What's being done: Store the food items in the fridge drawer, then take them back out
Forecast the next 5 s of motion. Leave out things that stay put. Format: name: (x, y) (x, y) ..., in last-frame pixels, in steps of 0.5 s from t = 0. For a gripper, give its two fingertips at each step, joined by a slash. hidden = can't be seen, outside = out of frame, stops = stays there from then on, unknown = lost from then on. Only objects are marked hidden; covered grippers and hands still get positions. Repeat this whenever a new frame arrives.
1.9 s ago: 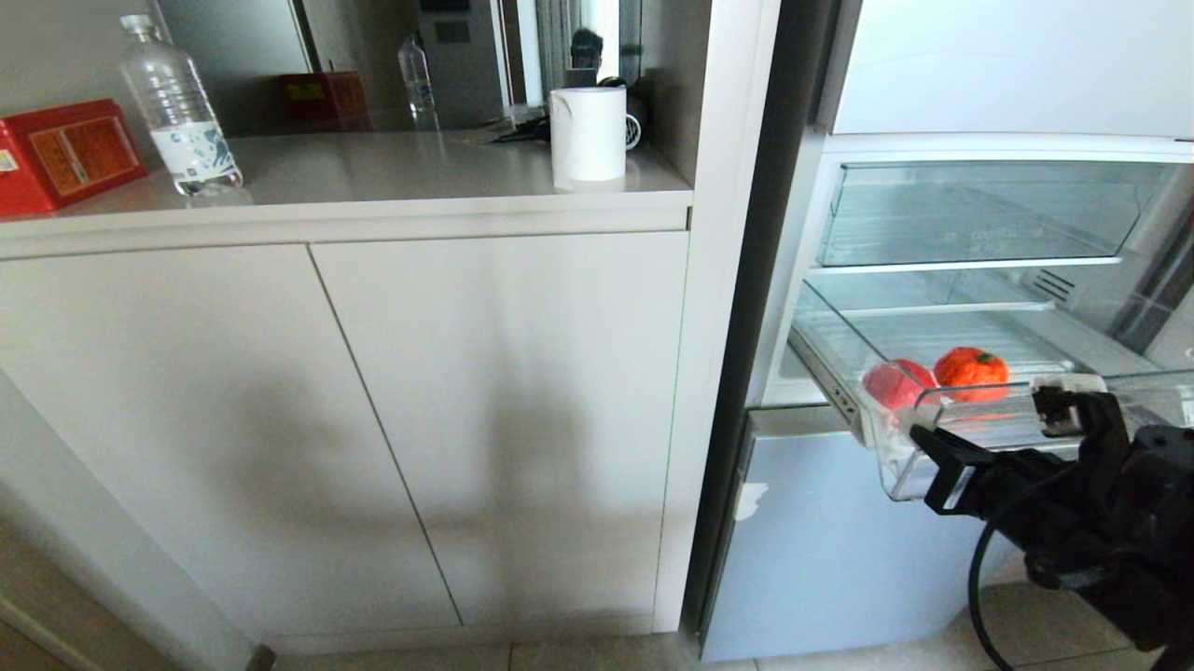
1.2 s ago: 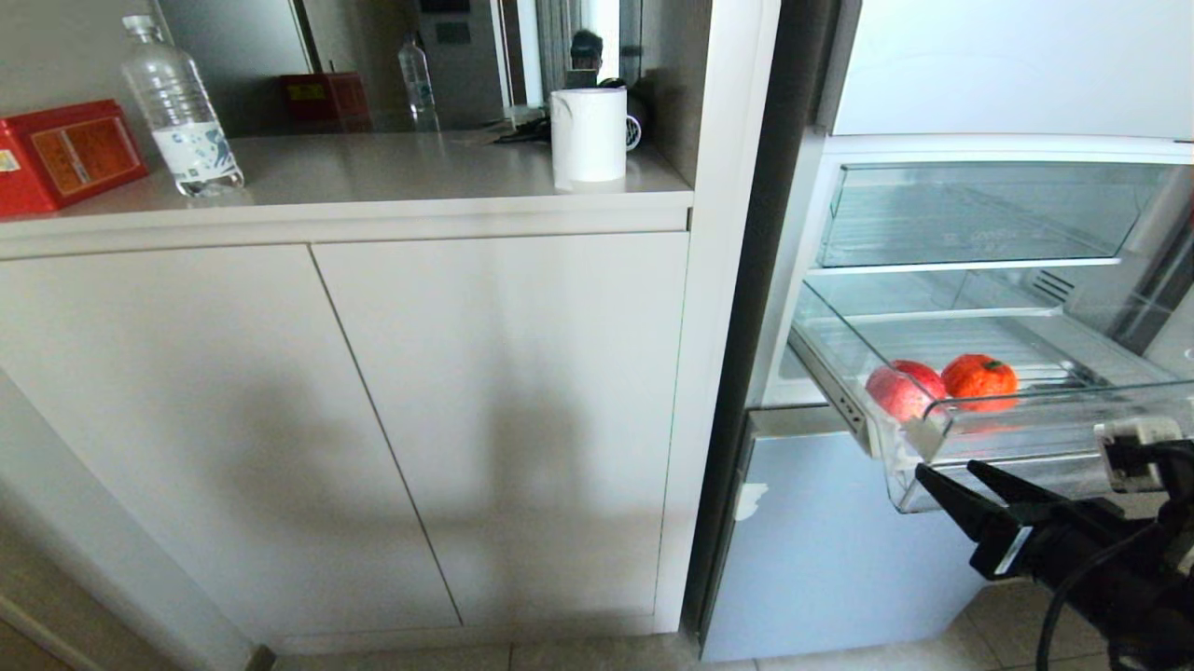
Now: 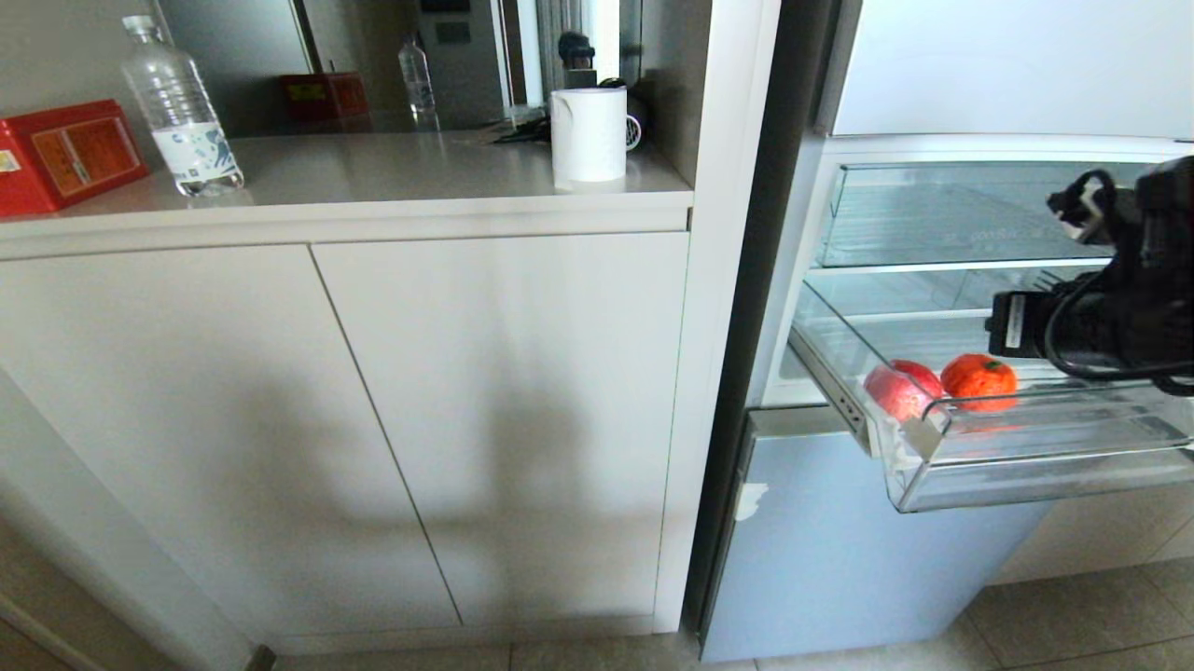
red pomegranate: (905, 391) (916, 399) (922, 404) (913, 399) (907, 395) (905, 392) (909, 391) (930, 365) (1054, 396) (1185, 430) (1192, 470)
orange tangerine: (979, 384) (985, 387) (988, 389) (982, 386) (983, 386) (980, 384) (981, 384) (983, 386) (939, 375) (891, 362) (729, 335)
clear plastic fridge drawer: (1021, 386) (1026, 390) (1028, 392) (1021, 387) (1021, 386) (1021, 386) (1021, 386) (1021, 386) (975, 377) (927, 368) (743, 341)
robot's right gripper: (996, 324)/(998, 324) (971, 392)/(974, 392) (989, 402)/(991, 402) (917, 371)/(962, 374) (873, 368)/(944, 373) (858, 383)/(937, 388) (864, 393)/(925, 397) (879, 356)/(942, 362) (981, 307)/(1069, 312) (1173, 397)/outside (1164, 429)/outside

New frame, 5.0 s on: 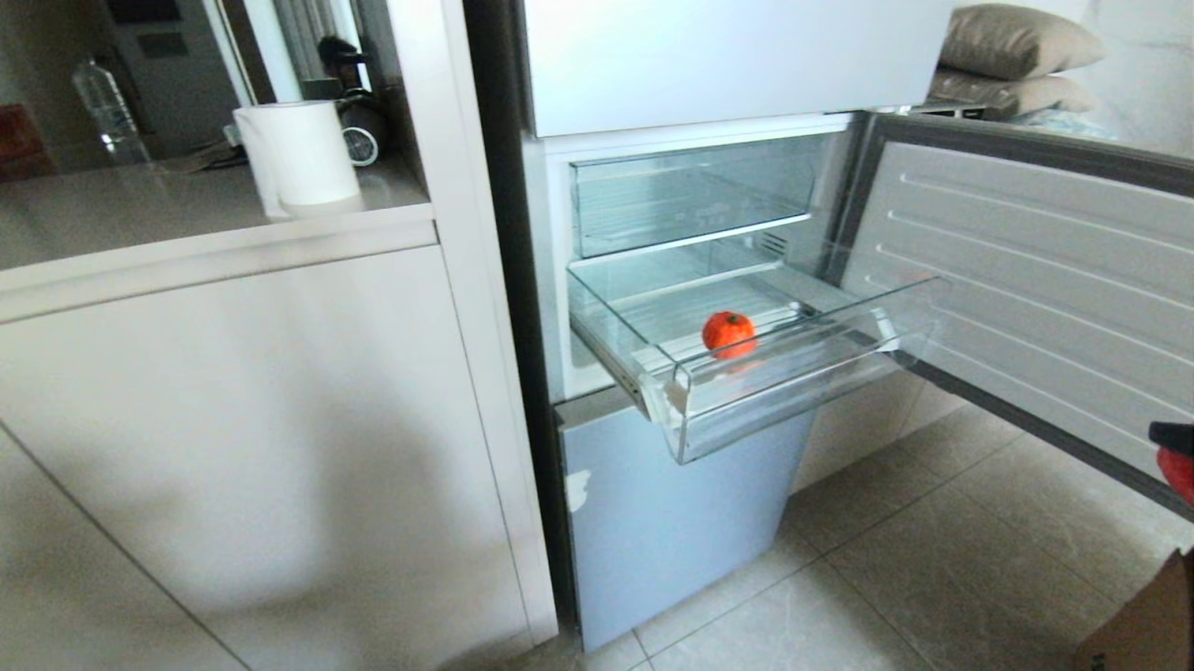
red pomegranate: (1192, 470) hidden hidden hidden (1192, 354) (1174, 373) (1151, 384) (1133, 379) (1134, 376) hidden hidden
orange tangerine: (729, 335) (607, 338) (518, 339) stops
clear plastic fridge drawer: (743, 341) (608, 343) (510, 345) stops
robot's right gripper: (1164, 429)/outside (1177, 418)/outside outside outside outside (1158, 352)/outside (1138, 353)/outside (1170, 334)/outside outside (1076, 322)/(1078, 322) (1034, 356)/(1037, 355)

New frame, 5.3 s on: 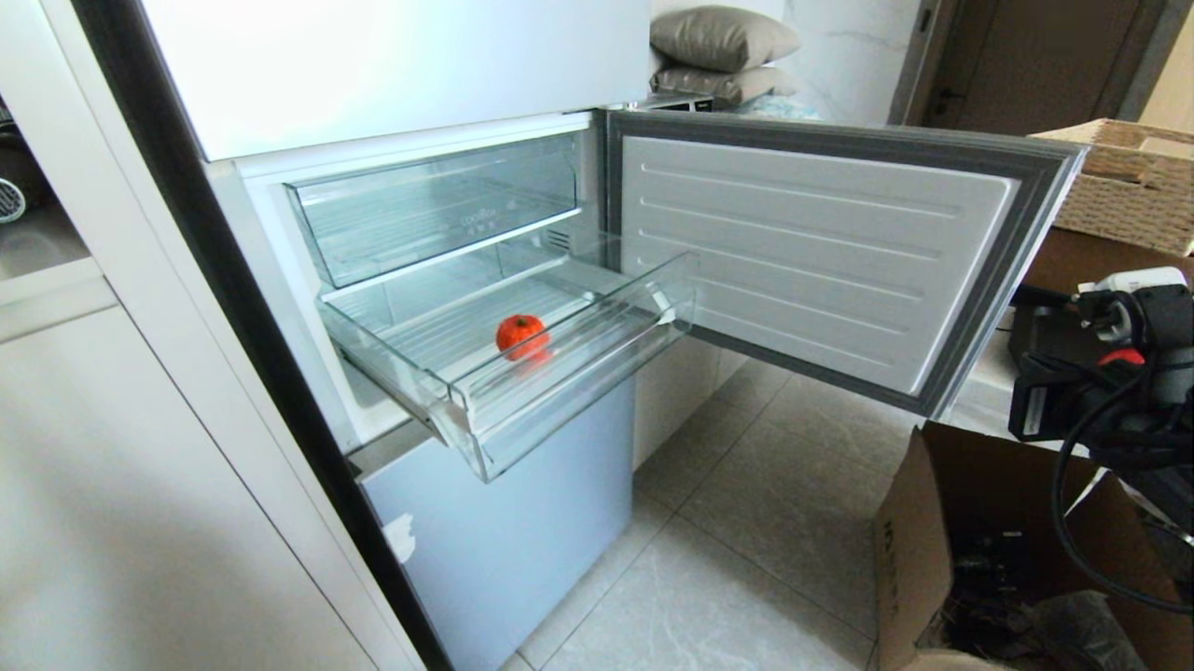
orange tangerine: (524, 339) (626, 335) (785, 346) (878, 361) (899, 365) stops
clear plastic fridge drawer: (515, 345) (629, 342) (805, 351) (913, 365) (940, 369) stops
robot's right gripper: (1033, 360)/(1035, 360) (1044, 354)/(1047, 353) (1083, 342)/(1086, 342) (1114, 271)/(1117, 270) (1046, 236)/(1049, 236) (921, 286)/(923, 286) (876, 304)/(917, 311) (859, 321)/(924, 329) (856, 330)/(931, 337) (863, 343)/(943, 349) (852, 354)/(927, 361)

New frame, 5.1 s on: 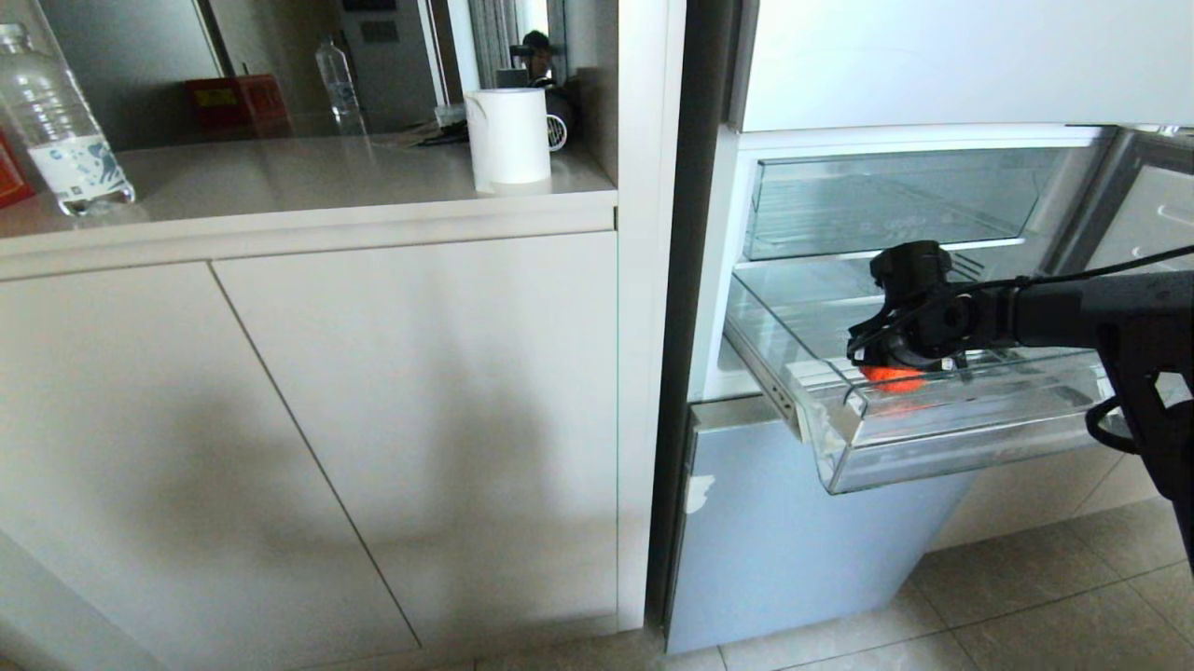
red pomegranate: hidden hidden hidden hidden hidden hidden (1132, 380) (1129, 378) (1127, 376) (1124, 375) (1108, 367)
orange tangerine: (894, 365) (905, 335) (917, 305) (1011, 289) (1161, 284) (1192, 335) hidden hidden hidden hidden (1187, 393)
clear plastic fridge drawer: (940, 369) (940, 369) (940, 369) (909, 364) (856, 355) (688, 340) (532, 346) (509, 346) stops
robot's right gripper: (855, 355)/(922, 361) (859, 350)/(914, 356) (870, 296)/(929, 303) (935, 257)/(1013, 262) (1112, 267)/outside (1147, 323)/outside (1180, 375)/outside outside outside outside (1171, 378)/outside

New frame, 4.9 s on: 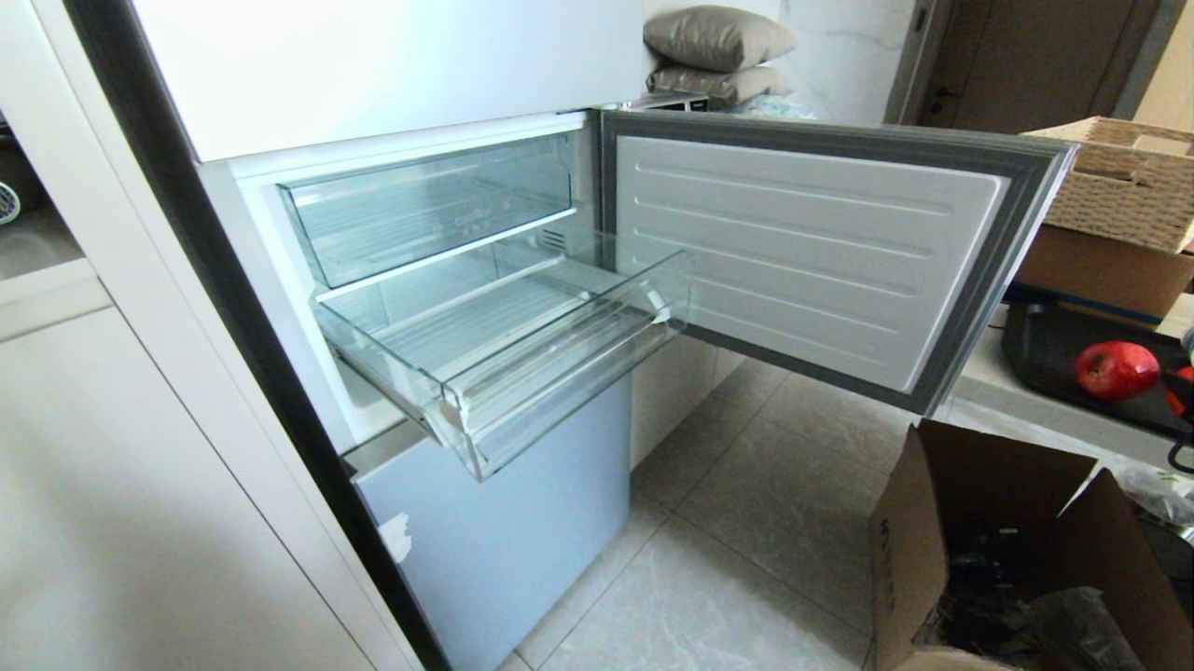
red pomegranate: (1117, 371) (1083, 355) (1062, 349) (1058, 352) (1058, 352) hidden hidden hidden hidden hidden hidden
orange tangerine: (1192, 393) (1168, 392) (1171, 400) (1174, 401) (1175, 399) hidden hidden hidden hidden hidden hidden
clear plastic fridge drawer: (507, 345) (507, 345) (507, 345) (507, 345) (507, 345) (604, 338) (776, 347) (912, 367) (971, 375) (955, 360) (919, 328)
robot's right gripper: (1180, 378)/outside (1167, 375)/outside outside (1161, 363)/(1164, 364) (1136, 391)/(1138, 392) (1142, 391)/(1144, 391) (1131, 408)/(1134, 409) (1100, 452)/(1102, 452) (1013, 488)/(1015, 488) (925, 436)/(927, 436) (836, 376)/(837, 376)

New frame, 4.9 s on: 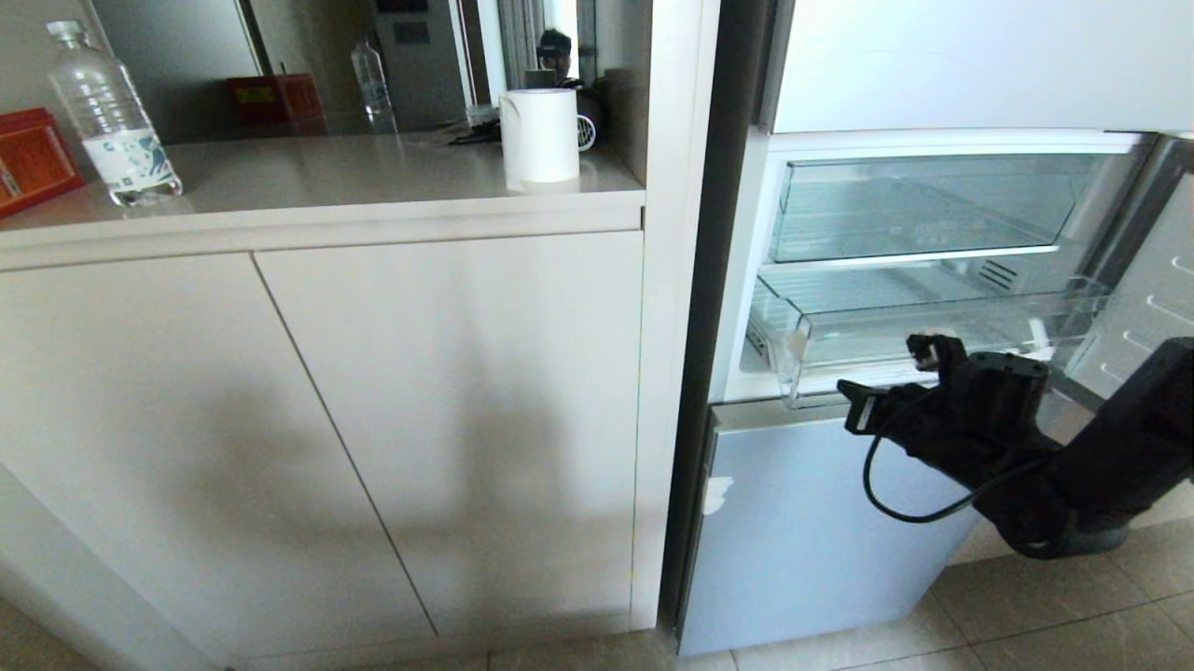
clear plastic fridge drawer: (922, 330) (903, 316) (897, 311) (897, 311) (897, 311) (897, 311) (897, 311) (897, 311) (853, 305) (805, 298) (770, 293)
robot's right gripper: (845, 384)/(846, 384) (800, 365)/(802, 365) (827, 397)/(829, 397) (970, 461)/(972, 461) (1187, 459)/(1190, 459) outside outside outside stops

